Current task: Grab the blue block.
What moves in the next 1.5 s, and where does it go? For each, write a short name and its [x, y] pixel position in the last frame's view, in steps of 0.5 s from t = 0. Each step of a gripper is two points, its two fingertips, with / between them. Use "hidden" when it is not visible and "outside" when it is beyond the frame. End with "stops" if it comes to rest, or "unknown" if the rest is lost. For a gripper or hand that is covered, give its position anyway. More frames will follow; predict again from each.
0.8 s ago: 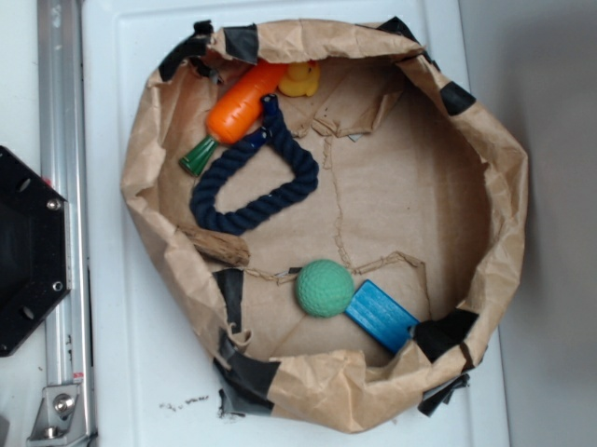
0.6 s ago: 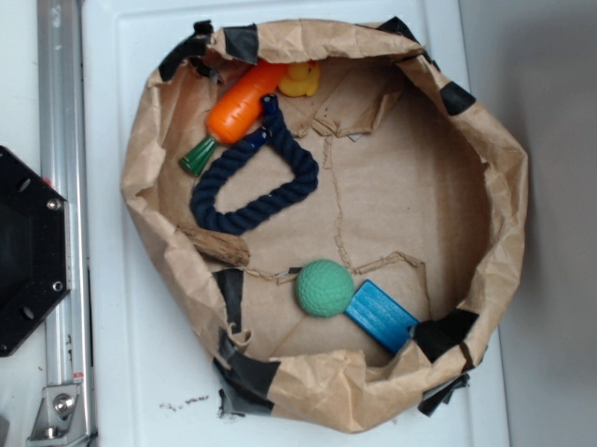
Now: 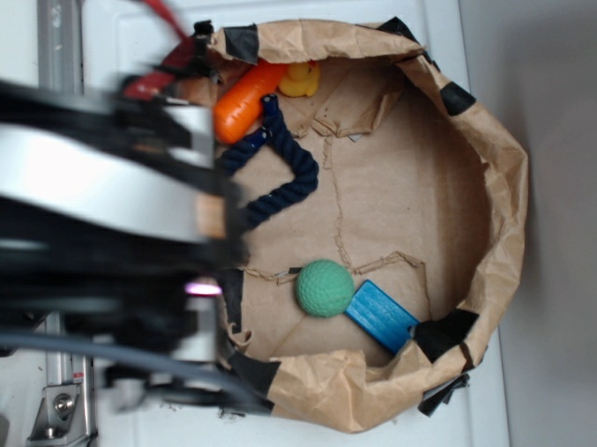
robot's right gripper: [187, 177]/[187, 314] [373, 206]/[355, 308] [400, 210]/[374, 301] [387, 299]/[349, 376]

